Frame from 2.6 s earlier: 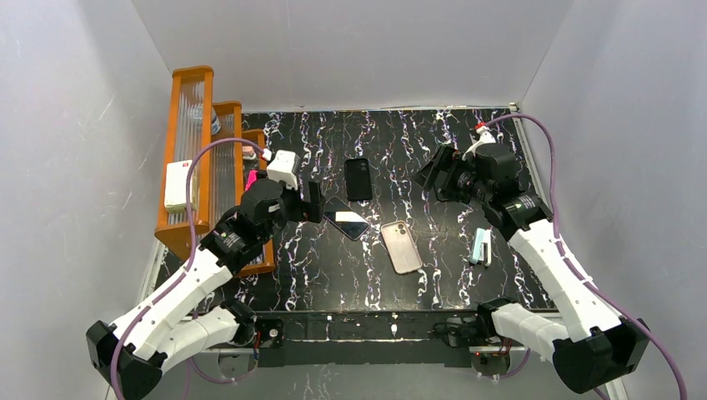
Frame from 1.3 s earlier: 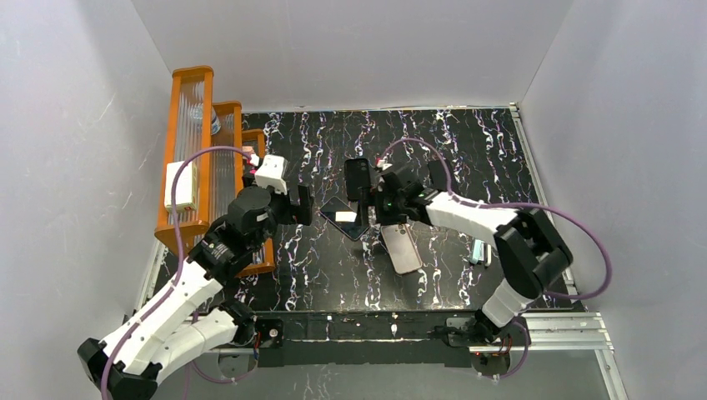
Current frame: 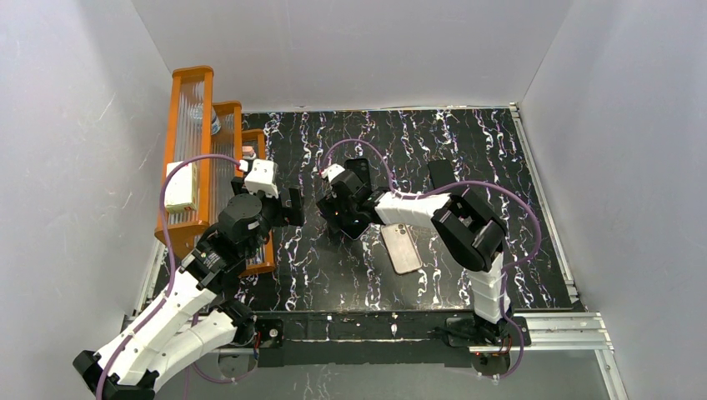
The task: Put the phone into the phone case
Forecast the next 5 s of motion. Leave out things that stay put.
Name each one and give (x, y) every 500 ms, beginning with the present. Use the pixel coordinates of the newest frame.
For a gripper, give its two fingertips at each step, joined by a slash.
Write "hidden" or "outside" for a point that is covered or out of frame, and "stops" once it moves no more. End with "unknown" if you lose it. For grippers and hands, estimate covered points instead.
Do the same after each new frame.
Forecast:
glossy dark-screen phone: (346, 219) (349, 221) (362, 232) (366, 230) (362, 228) (359, 229) (356, 230) (354, 229) (359, 235) (368, 243) (386, 240)
robot's left gripper: (266, 190)/(303, 195) (266, 190)/(303, 195) (270, 191)/(307, 197) (283, 195)/(318, 202) (287, 199)/(321, 204) (265, 195)/(301, 196) stops
robot's right gripper: (331, 224)/(353, 209) (333, 222)/(352, 210) (352, 235)/(373, 227) (356, 229)/(378, 223) (365, 228)/(382, 224) (349, 229)/(377, 225) (345, 235)/(371, 229) (344, 232)/(366, 227) (347, 238)/(369, 232) (356, 245)/(378, 239) (370, 242)/(394, 235)

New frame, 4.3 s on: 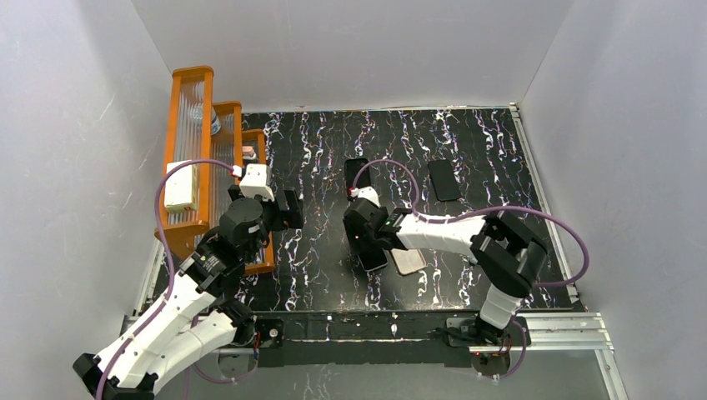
glossy dark-screen phone: (367, 244) (376, 241) (399, 240) (402, 244) (400, 246) (398, 246) (398, 246) (398, 247) (396, 248) (387, 248) (380, 247)
pale pink phone case: (404, 248) (404, 248) (404, 248) (404, 248) (402, 248) (399, 248) (399, 248) (399, 248) (396, 248) (387, 248) (380, 248)
robot's left gripper: (265, 198)/(301, 199) (265, 198)/(302, 199) (266, 198)/(303, 200) (267, 198)/(303, 200) (267, 198)/(303, 200) (267, 198)/(303, 200) (268, 198)/(304, 201) (287, 200)/(320, 204) (316, 208)/(342, 212) (328, 230)/(346, 230) (337, 233)/(355, 231)
robot's right gripper: (356, 246)/(378, 240) (360, 242)/(383, 236) (394, 242)/(418, 236) (395, 248)/(418, 241) (392, 249)/(414, 241) (388, 250)/(410, 242) (382, 248)/(409, 238) (391, 238)/(415, 233) (398, 248)/(414, 247) (380, 250)/(392, 251) (384, 251)/(399, 252)

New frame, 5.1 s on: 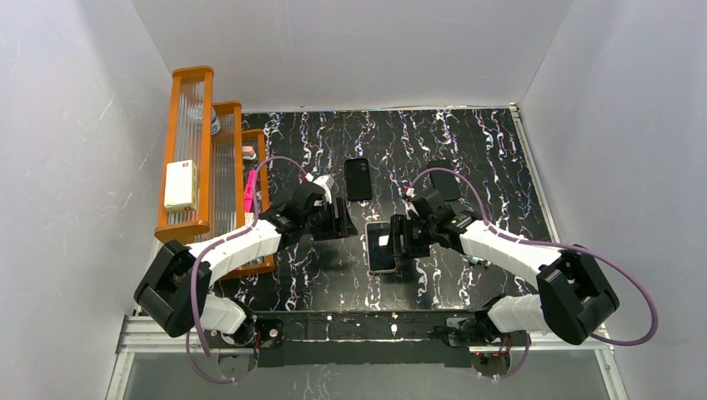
robot's left gripper: (339, 234)/(356, 232) (344, 236)/(360, 233) (352, 233)/(364, 230) (360, 223)/(371, 220) (361, 225)/(372, 222) (357, 236)/(368, 233) (360, 239)/(370, 235) (363, 242)/(369, 240) stops
robot's right gripper: (383, 256)/(400, 257) (382, 272)/(404, 271) (385, 273)/(402, 270) (389, 271)/(400, 269) (390, 269)/(398, 268) (386, 246)/(404, 247) (380, 239)/(399, 244) (372, 234)/(391, 241) (374, 230)/(388, 240) (373, 230)/(382, 237) (379, 238)/(379, 238)

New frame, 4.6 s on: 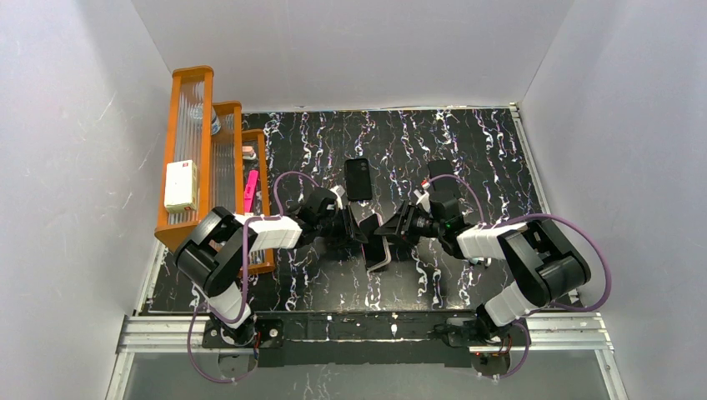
glossy dark-screen phone: (374, 242) (374, 243) (373, 243) (379, 229) (383, 218) (383, 223) (381, 228) (381, 229) (381, 223) (382, 217) (381, 224)
pale pink phone case: (376, 242) (374, 243) (373, 244) (379, 230) (383, 218) (383, 223) (381, 228) (381, 229) (381, 223) (382, 217) (381, 224)
robot's left gripper: (360, 243)/(367, 241) (358, 245)/(365, 242) (357, 246)/(367, 242) (357, 215)/(376, 212) (374, 219)/(380, 217) (377, 221)/(378, 221) (375, 231)/(376, 231) (375, 231)/(376, 231) (369, 237)/(376, 233) (375, 235)/(376, 234) (374, 232)/(378, 230)
robot's right gripper: (375, 232)/(381, 237) (378, 237)/(380, 239) (376, 241)/(377, 242) (384, 222)/(385, 222) (387, 219)/(387, 219) (387, 215)/(390, 215) (385, 202)/(387, 203) (385, 203)/(385, 203) (391, 194)/(391, 195) (389, 195)/(389, 200) (386, 211)/(386, 211)

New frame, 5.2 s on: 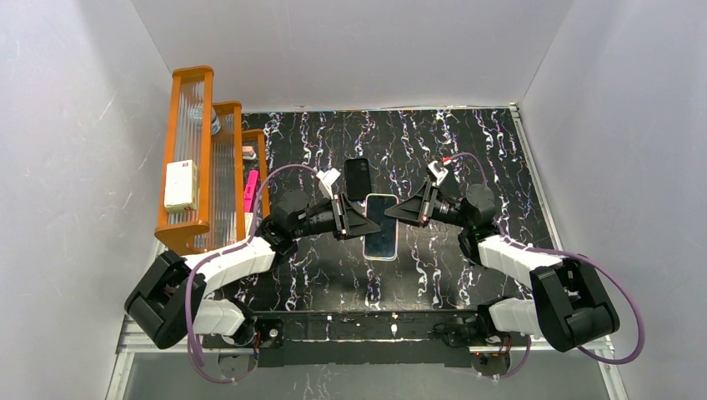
glossy dark-screen phone: (381, 227) (379, 224) (378, 218) (377, 220) (365, 228) (355, 235) (354, 243) (349, 246) stops
pale pink phone case: (381, 227) (379, 224) (378, 218) (377, 220) (365, 228) (355, 235) (354, 243) (349, 246) stops
robot's left gripper: (378, 228)/(380, 227) (376, 223)/(377, 222) (375, 218)/(377, 217) (372, 220)/(374, 219) (360, 224)/(363, 224) (352, 237)/(355, 237) (352, 243)/(355, 242) (335, 247)/(351, 245) (337, 205)/(366, 209) (314, 211)/(343, 223) (303, 207)/(334, 218)
robot's right gripper: (384, 212)/(384, 212) (386, 223)/(387, 228) (384, 232)/(385, 237) (385, 239)/(385, 239) (383, 237)/(389, 248) (386, 237)/(397, 250) (387, 237)/(400, 248) (392, 227)/(409, 240) (413, 198)/(438, 212) (429, 181)/(455, 187) (434, 178)/(460, 181)

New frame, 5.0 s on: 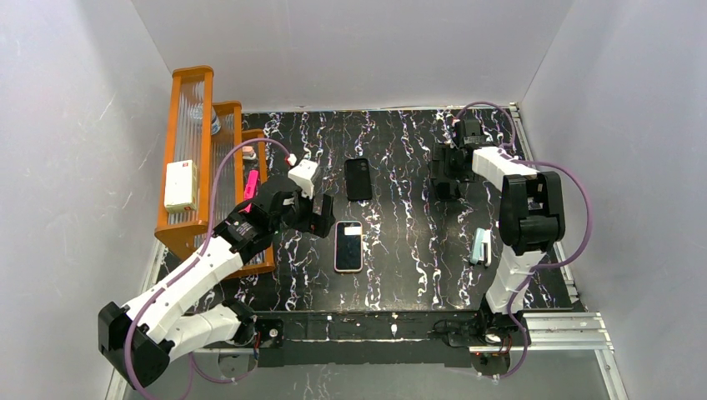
black phone case: (358, 179) (358, 179) (358, 179) (358, 179) (358, 179) (358, 179) (362, 182) (370, 198) (384, 216) (391, 233) (394, 233)
black phone: (445, 180) (443, 180) (444, 180) (441, 184) (431, 196) (428, 203) (428, 206) (435, 212) (439, 213) (435, 215) (427, 218)
robot's left gripper: (303, 207)/(334, 218) (301, 206)/(332, 217) (294, 202)/(327, 212) (312, 187)/(342, 192) (330, 195)/(350, 196) (340, 192)/(351, 191) (350, 190)/(351, 190) (357, 207)/(358, 207) (368, 227)/(370, 227) (378, 248)/(386, 247) (373, 232)/(395, 228)
robot's right gripper: (434, 179)/(460, 181) (434, 183)/(459, 184) (435, 182)/(457, 183) (430, 185)/(451, 188) (421, 196)/(441, 202) (420, 200)/(439, 207) (420, 203)/(439, 211) (427, 207)/(447, 216) (429, 212)/(449, 221) (427, 211)/(446, 221) (419, 214)/(437, 223)

